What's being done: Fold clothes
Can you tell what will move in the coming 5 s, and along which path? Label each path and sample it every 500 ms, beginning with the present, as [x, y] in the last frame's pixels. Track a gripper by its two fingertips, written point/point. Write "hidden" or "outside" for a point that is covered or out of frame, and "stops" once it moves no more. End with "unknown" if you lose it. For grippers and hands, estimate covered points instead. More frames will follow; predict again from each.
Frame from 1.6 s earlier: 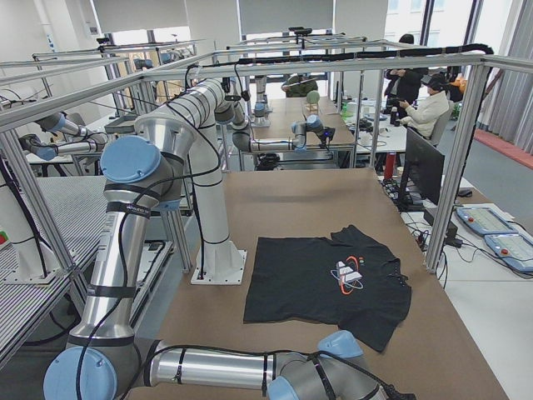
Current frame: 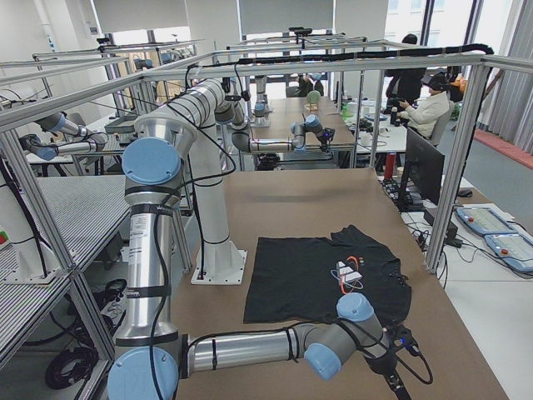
left gripper: [406, 398]/[411, 398] [382, 367]/[389, 366] [382, 362]/[388, 361] [382, 354]/[387, 353] [380, 341]/[384, 340] [379, 328]/[381, 327] [370, 308]/[373, 307] [359, 285]/[362, 284] [355, 289]/[359, 289] [353, 298]/[358, 298] [351, 308]/[356, 307]
right gripper: [324, 152]/[327, 151] [326, 152]/[329, 151] [327, 151]/[331, 150] [328, 151]/[331, 150] [328, 151]/[331, 150] [328, 151]/[331, 150] [328, 151]/[331, 151] [327, 152]/[331, 152] [332, 164]/[336, 163] [338, 177]/[342, 176] [343, 191]/[347, 190]

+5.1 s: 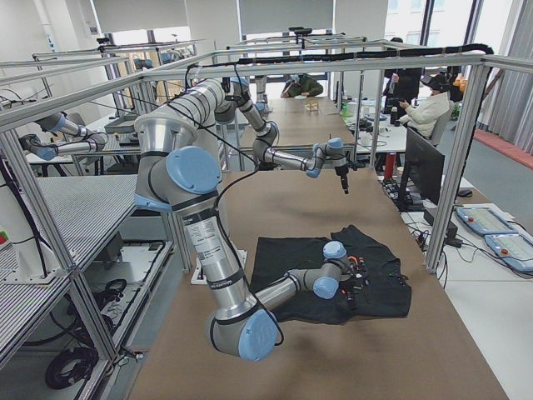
left gripper: [351, 310]/[356, 309] [332, 310]/[337, 310] [316, 311]/[321, 310] [314, 312]/[319, 312] [315, 314]/[320, 314] [316, 317]/[321, 316] [316, 317]/[321, 317] [316, 318]/[321, 317] [317, 320]/[322, 320] [318, 323]/[323, 322] [318, 325]/[324, 324]
right gripper: [345, 194]/[349, 193] [347, 195]/[352, 194] [350, 196]/[354, 195] [355, 209]/[359, 209] [352, 217]/[356, 217] [348, 225]/[352, 225] [348, 226]/[352, 226] [349, 227]/[351, 227] [349, 231]/[351, 231] [348, 237]/[351, 237] [350, 242]/[352, 242]

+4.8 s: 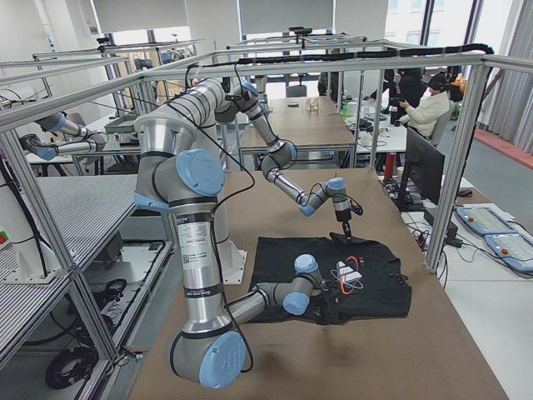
left gripper: [318, 324]/[323, 323] [318, 325]/[324, 325] [318, 327]/[325, 327] [318, 325]/[324, 325] [315, 314]/[320, 313] [297, 306]/[303, 305] [266, 309]/[272, 308] [248, 315]/[254, 313] [242, 321]/[248, 318] stops
right gripper: [348, 240]/[351, 240] [351, 244]/[354, 244] [354, 249]/[356, 248] [353, 254]/[356, 253] [341, 248]/[345, 246] [327, 240]/[332, 239] [317, 239]/[322, 238] [312, 238]/[316, 237] stops

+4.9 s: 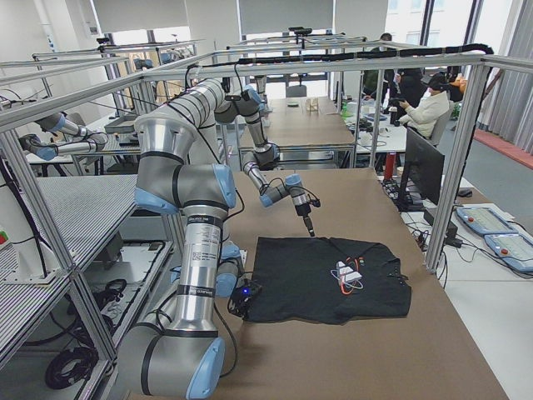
left gripper: [244, 321]/[247, 319] [244, 316]/[247, 314] [244, 312]/[246, 310] [244, 312]/[246, 311] [243, 313]/[246, 311] [243, 313]/[246, 312] [243, 314]/[246, 312] [243, 314]/[246, 312] [243, 314]/[246, 312] [243, 309]/[246, 307] [256, 302]/[259, 300]
right gripper: [311, 238]/[315, 237] [305, 234]/[309, 232] [298, 230]/[302, 229] [284, 233]/[288, 232] [271, 236]/[275, 235] [257, 239]/[262, 237] [258, 239]/[261, 237] [258, 238]/[261, 237] [259, 237]/[261, 236] [258, 233]/[261, 232] [266, 227]/[268, 227]

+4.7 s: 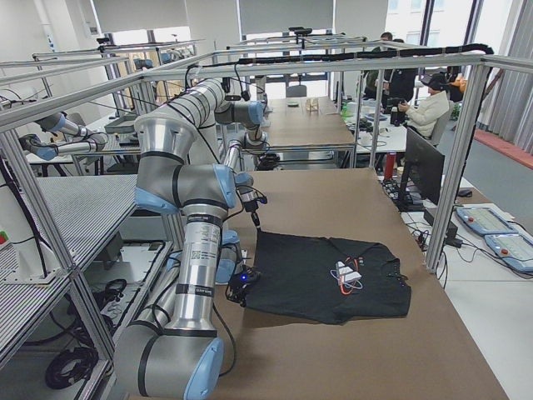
black printed T-shirt: [326, 278] [330, 278] [334, 278] [344, 277] [356, 275] [359, 276] stops
left gripper: [243, 308]/[246, 306] [262, 299]/[264, 298] [280, 291]/[283, 290] [318, 286]/[321, 285] [359, 282]/[362, 281] [371, 288]/[374, 287] [382, 294]/[384, 293] [387, 296]/[390, 294] [392, 298]/[397, 295] [379, 306]/[384, 303] [356, 317]/[361, 315]
right gripper: [258, 232]/[261, 231] [269, 225]/[272, 225] [280, 219]/[282, 218] [306, 210]/[309, 210] [335, 201]/[337, 200] [342, 206]/[345, 205] [348, 211]/[351, 210] [355, 216]/[359, 214] [362, 220]/[367, 219] [365, 222]/[370, 221] [366, 223]/[371, 222]

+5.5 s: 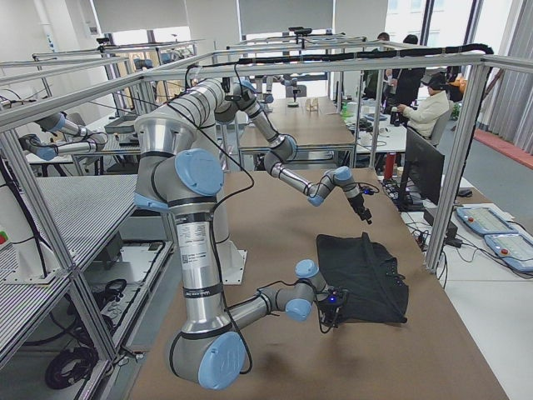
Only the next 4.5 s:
black printed T-shirt: [361, 280] [361, 280] [360, 280] [360, 280] [360, 280] [360, 280] [358, 280] [353, 280] [349, 280] [346, 280]
left gripper: [333, 327]/[338, 326] [328, 325]/[333, 324] [321, 319]/[326, 317] [314, 312]/[319, 310] [310, 307]/[315, 305] [318, 316]/[322, 313] [318, 316]/[322, 314] [310, 309]/[314, 307] [303, 302]/[306, 299] [299, 298]/[301, 295]

